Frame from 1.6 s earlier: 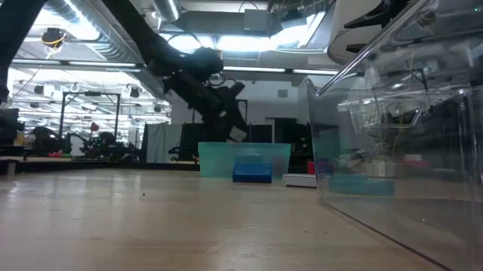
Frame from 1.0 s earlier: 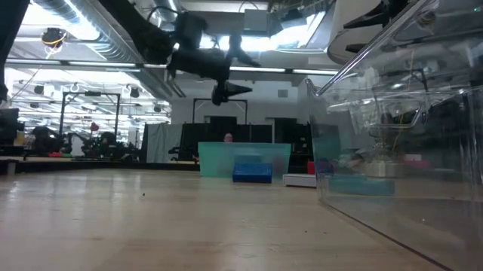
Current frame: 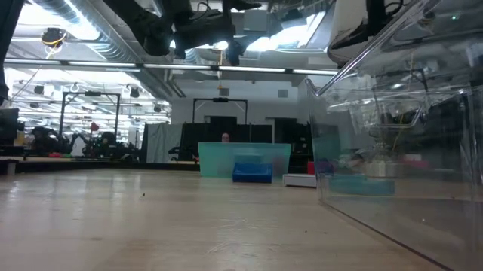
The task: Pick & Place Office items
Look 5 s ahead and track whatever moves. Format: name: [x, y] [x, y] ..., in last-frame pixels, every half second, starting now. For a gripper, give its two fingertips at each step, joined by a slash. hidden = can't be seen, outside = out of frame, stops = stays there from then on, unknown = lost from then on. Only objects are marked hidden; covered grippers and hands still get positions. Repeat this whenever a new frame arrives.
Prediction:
teal plastic case: [335, 167] [335, 167] [335, 167] [335, 167] [335, 167] [335, 167] [335, 167] [335, 167] [325, 166] [296, 116] [272, 24]
robot's left gripper: [263, 32]/[262, 5] [259, 27]/outside [254, 28]/[247, 3] [254, 26]/[247, 5] [254, 26]/[249, 6] [254, 27]/[249, 9] [254, 31]/[249, 12] [254, 32]/[250, 14] [254, 32]/[250, 15] [255, 31]/[251, 14] [249, 34]/[244, 17]
robot's right gripper: [331, 48]/[335, 66] [313, 70]/[321, 89] [339, 135]/[344, 142] [363, 172]/[361, 171] [325, 154]/[330, 156] [342, 145]/[347, 156] [355, 165]/[353, 172] [347, 182]/[344, 184] [343, 189]/[342, 189] [279, 127]/[284, 138] outside

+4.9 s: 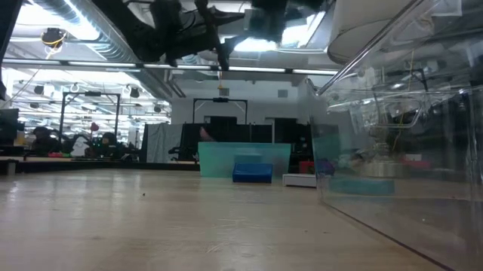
clear plastic bin: [426, 143] [420, 142] [413, 142] [398, 141] [394, 139] [379, 135] stops
teal plastic case: [268, 21] [287, 37] [306, 53] [317, 72] [398, 111] [391, 174] [390, 182] stops
robot's left gripper: [251, 32]/[246, 15] [242, 40]/[238, 24] [224, 29]/[221, 15] [162, 20]/[166, 10] [128, 45]/[135, 35] [133, 41]/[139, 29] [137, 43]/[143, 31] [141, 38]/[147, 26] [141, 38]/[147, 26] [141, 38]/[147, 26] [141, 43]/[147, 31]
robot's right gripper: outside outside [418, 1]/[417, 48] [322, 62]/[329, 88] [419, 112]/[414, 135] [420, 55]/[413, 109] outside/[314, 4] [302, 95]/[306, 103] [307, 138]/[307, 143] [311, 155]/[310, 159] [309, 175]/[309, 178]

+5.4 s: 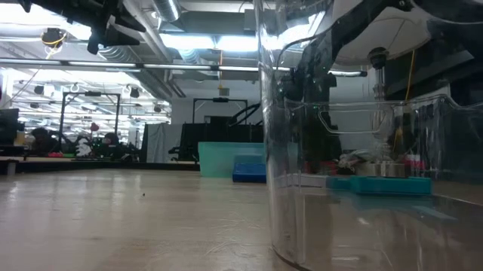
red plastic case: [320, 167] [315, 104] [351, 28] [343, 113] [346, 179] [354, 190] stops
robot's right gripper: [309, 176]/[309, 177] [301, 110]/[301, 113] [338, 14]/[337, 21] [322, 18]/[326, 46] [333, 31]/[337, 58] [283, 76]/[294, 94] [305, 154]/[313, 163] [294, 160]/[304, 168] [285, 158]/[296, 167] [288, 168]/[299, 178] [311, 189]/[322, 196]

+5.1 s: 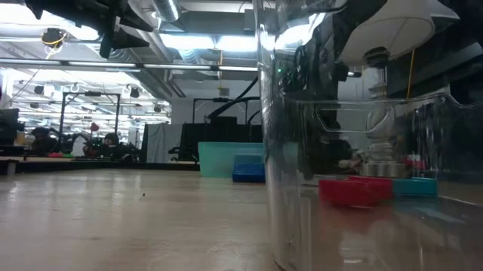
white plastic case: [311, 181] [313, 179] [317, 153] [326, 51] [368, 96] [390, 161] [394, 192] stops
robot's left gripper: [150, 45]/[155, 32] [150, 45]/[155, 32] [151, 44]/[155, 32] [149, 46]/[154, 34] [152, 52]/[157, 40] [152, 52]/[158, 41] [152, 52]/[158, 41] [152, 52]/[158, 41] [152, 54]/[158, 43] [154, 59]/[160, 48] [154, 58]/[160, 48]
robot's right gripper: [310, 189]/[322, 196] [310, 188]/[319, 192] [312, 154]/[320, 158] [305, 50]/[313, 65] [369, 28]/[372, 56] [343, 22]/[346, 73] [279, 26]/[283, 48] [250, 106]/[251, 113] [254, 138]/[252, 145] [258, 170]/[259, 174] [238, 150]/[242, 159]

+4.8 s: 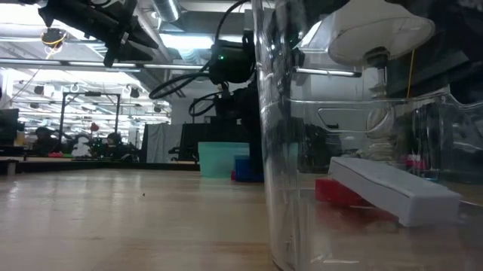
blue plastic case: [254, 170] [255, 170] [255, 171] [255, 172] [259, 172] [258, 170] [242, 90] [277, 34] [348, 30] [417, 132] [447, 199]
robot's left gripper: [154, 59]/[160, 48] [154, 58]/[160, 48] [154, 58]/[160, 48] [154, 59]/[160, 48] [154, 59]/[160, 49] [157, 63]/[163, 53] [164, 47]/[168, 35] [164, 48]/[168, 36] [165, 47]/[169, 35] [164, 57]/[168, 46] [164, 57]/[168, 45]
robot's right gripper: [257, 180]/[259, 183] [220, 118]/[224, 129] [247, 151]/[251, 157] [244, 150]/[248, 157] [261, 179]/[265, 183] [259, 185]/[261, 186] [205, 93]/[207, 97] [264, 37]/[264, 42] [359, 8]/[357, 17] [416, 66]/[405, 88] outside/[357, 39]

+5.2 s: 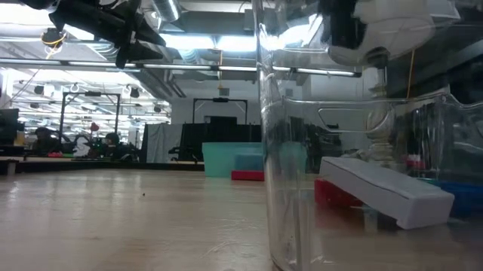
clear plastic bin: [377, 137] [377, 137] [371, 137] [365, 137] [354, 137] [318, 137] [310, 137] stops
teal plastic case: [398, 187] [398, 187] [403, 189] [408, 190] [411, 190] hidden hidden hidden hidden hidden hidden
red plastic case: [344, 193] [344, 193] [343, 194] [343, 195] [327, 196] [254, 195] [238, 194] stops
white plastic case: [387, 192] [387, 192] [390, 194] [392, 195] [379, 196] [305, 193] [289, 192] stops
blue plastic case: [448, 199] [448, 199] [453, 201] [457, 203] [443, 203] [354, 194] [334, 192] stops
robot's left gripper: [164, 57]/[168, 45] [165, 56]/[169, 44] [166, 56]/[170, 43] [166, 56]/[170, 44] [166, 57]/[170, 45] [165, 58]/[169, 46] [165, 58]/[169, 45] [165, 58]/[169, 46] [165, 58]/[169, 46] [165, 58]/[169, 45] [169, 67]/[173, 55]
robot's right gripper: [322, 11]/[324, 40] [378, 111]/[379, 117] [458, 99]/[458, 100] outside outside [348, 103]/[348, 103] [314, 134]/[314, 135] [333, 147]/[343, 160] [349, 154]/[355, 165] [350, 190]/[356, 199] [344, 200]/[354, 207]

